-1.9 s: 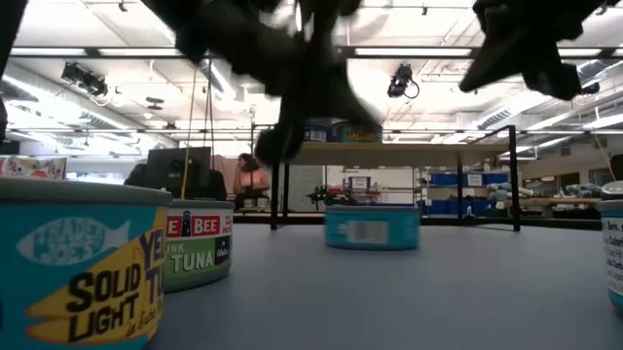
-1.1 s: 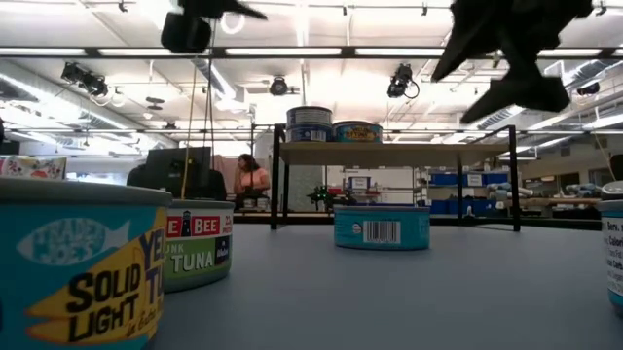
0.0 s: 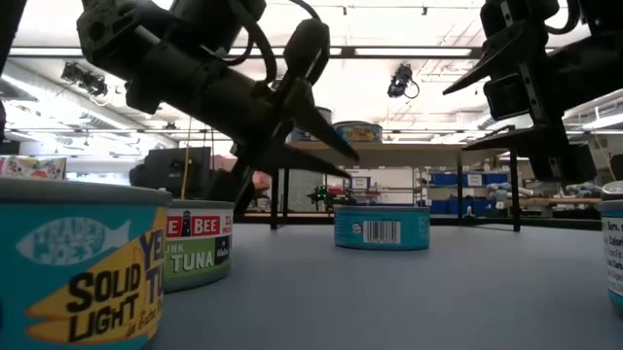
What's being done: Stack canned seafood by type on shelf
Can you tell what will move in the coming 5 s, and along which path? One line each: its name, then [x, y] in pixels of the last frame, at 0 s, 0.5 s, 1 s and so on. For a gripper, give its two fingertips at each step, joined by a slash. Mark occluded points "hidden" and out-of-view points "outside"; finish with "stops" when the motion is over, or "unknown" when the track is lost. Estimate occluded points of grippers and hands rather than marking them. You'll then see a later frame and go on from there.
teal tuna can with barcode: [382, 227] [382, 227] [382, 227] [380, 224] [377, 218] [378, 218] [378, 217] [378, 217] [378, 216] [372, 201] [338, 125]
teal and yellow Trader Joe's can: [68, 270] [68, 270] [68, 270] [68, 270] [68, 270] [68, 270] [68, 270] [68, 270] [75, 270] [84, 270] [84, 270]
robot's left gripper: [351, 175]/[359, 159] [342, 190]/[342, 190] [351, 206]/[352, 205] [335, 229]/[335, 229] [326, 239]/[326, 239] [326, 239]/[326, 239] [327, 239]/[327, 239] [327, 239]/[327, 239] [335, 228]/[336, 228] [351, 178]/[359, 163] [345, 22]/[347, 6]
robot's right gripper: [446, 94]/[464, 147] [447, 97]/[465, 149] [449, 99]/[466, 150] [450, 101]/[467, 152] [451, 146]/[474, 190] [415, 171]/[441, 215] [395, 176]/[424, 231] [380, 188]/[403, 227] [391, 197]/[403, 219] [386, 189]/[397, 211] [355, 119]/[361, 140]

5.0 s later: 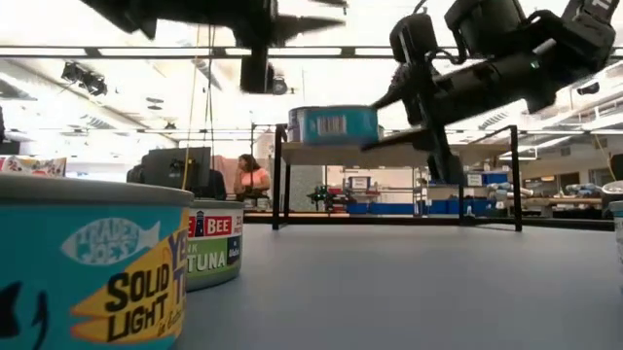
teal tuna can with barcode: [338, 125] [363, 83] [362, 95] [361, 107] [362, 111] [362, 112] [362, 113] stops
robot's left gripper: [345, 22]/[347, 6] outside [327, 2]/outside [327, 4]/outside [326, 6]/outside [326, 6]/outside [326, 6]/outside [326, 7]/outside [326, 13]/outside [325, 23]/[327, 9] [324, 25]/[327, 11]
robot's right gripper: [355, 119]/[361, 140] [376, 76]/[380, 91] [374, 100]/[380, 113] [372, 103]/[377, 115] [373, 107]/[378, 120] [373, 109]/[379, 121] [372, 103]/[382, 127] [376, 99]/[388, 116] [389, 111]/[399, 122] [389, 134]/[390, 134] [378, 132]/[378, 133]

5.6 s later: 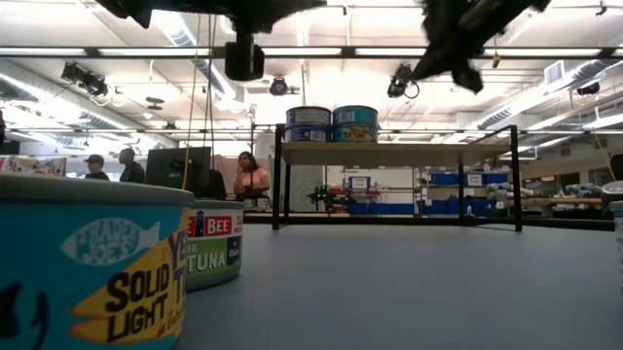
green Bumble Bee tuna can: [165, 246] [165, 246] [165, 246] [165, 246] [166, 246] [168, 248] [172, 253] [172, 253] [172, 253] [172, 253] [186, 253]
teal and yellow Trader Joe's can: [84, 270] [84, 270] [84, 270] [84, 270] [83, 270] [77, 272] [65, 274] stops
robot's left gripper: outside outside outside [70, 22]/[70, 22] [143, 182]/[143, 182] [184, 221]/[184, 221] [250, 244]/[250, 244] [285, 93]/[285, 92] [192, 34]/[192, 34] [142, 135]/[142, 135] [131, 197]/[131, 197]
robot's right gripper: [410, 80]/[410, 81] [487, 62]/[487, 63] [482, 97]/[481, 98] [482, 104]/[482, 105] [486, 101]/[486, 103] [469, 103]/[469, 104] [432, 99]/[432, 99] [428, 98]/[428, 99] [428, 96]/[428, 96] [430, 96]/[430, 97] [432, 99]/[432, 100]

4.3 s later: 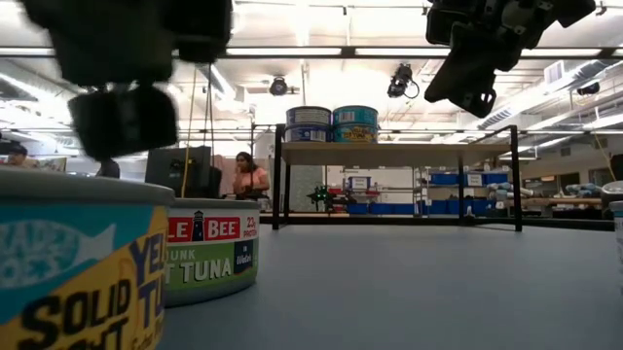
green Bumble Bee tuna can: [172, 253] [172, 253] [224, 248] [327, 227] [338, 226] [338, 226] [339, 226] [344, 226] [348, 226] [351, 226] [353, 226]
robot's left gripper: [151, 68]/[151, 68] [145, 172]/[145, 172] [199, 215]/[199, 215] [334, 182]/[334, 182] [320, 150]/[320, 150] [307, 179]/[307, 179] [306, 202]/[306, 202] [307, 229]/[307, 229] [303, 243]/[303, 243] [302, 244]/[302, 244] [306, 249]/[306, 249]
robot's right gripper: [429, 95]/[429, 96] [430, 97]/[430, 97] [433, 101]/[433, 102] [423, 103]/[423, 103] [419, 91]/[419, 91] [417, 89]/[417, 89] [417, 90]/[417, 90] [427, 88]/[429, 92] [446, 94]/[453, 112] [438, 101]/[445, 128] [438, 119]/[447, 144]

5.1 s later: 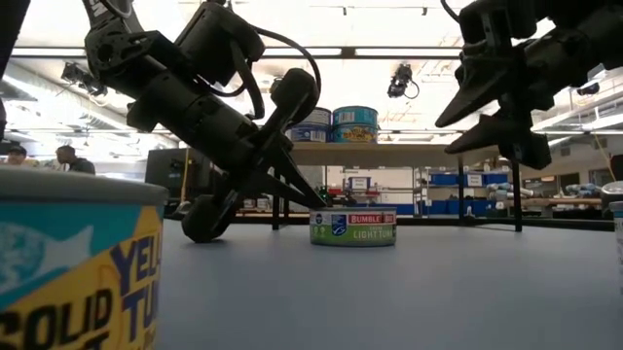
green Bumble Bee tuna can: [353, 227] [294, 197] [324, 207] [350, 224] [358, 227] [361, 227] [363, 227] [361, 222] [359, 218] [356, 217] [354, 215]
robot's left gripper: [307, 245]/[307, 245] [281, 236]/[281, 236] [283, 235]/[283, 235] [315, 181]/[315, 181] [313, 197]/[313, 197] [319, 218]/[319, 218] [312, 228]/[312, 228] [309, 231]/[309, 231] [306, 236]/[306, 236] [305, 236]/[305, 236] [309, 231]/[309, 231]
robot's right gripper: [439, 125]/[448, 149] [438, 125]/[447, 149] [434, 86]/[430, 109] [434, 102]/[434, 124] [441, 105]/[442, 127] [441, 122]/[443, 143] [447, 178]/[458, 201] [396, 176]/[421, 217] [389, 171]/[413, 213] [374, 187]/[397, 231] [377, 196]/[388, 219]

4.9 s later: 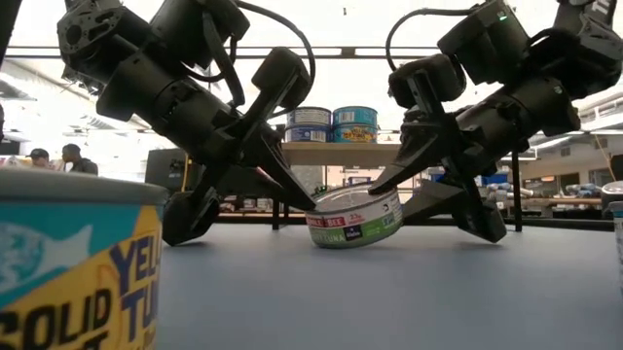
green Bumble Bee tuna can: [354, 216] [354, 198] [364, 122] [416, 94] [411, 109] [411, 126] [400, 132] [393, 131] [393, 127] [395, 133] [395, 133]
robot's left gripper: [305, 236]/[305, 236] [329, 175]/[335, 164] [311, 63]/[314, 50] [305, 57]/[307, 45] [304, 58]/[307, 46] [305, 58]/[307, 46] [305, 58]/[307, 46] [305, 58]/[307, 46] [305, 57]/[307, 45] [305, 57]/[307, 45] [296, 32]/[298, 17]
robot's right gripper: [376, 195]/[388, 219] [373, 188]/[383, 211] [382, 115]/[387, 136] [424, 88]/[426, 104] [416, 98]/[420, 112] [417, 121]/[422, 134] [409, 128]/[414, 141] [392, 114]/[402, 138] [384, 101]/[394, 127] [385, 101]/[395, 126] [385, 92]/[396, 116]

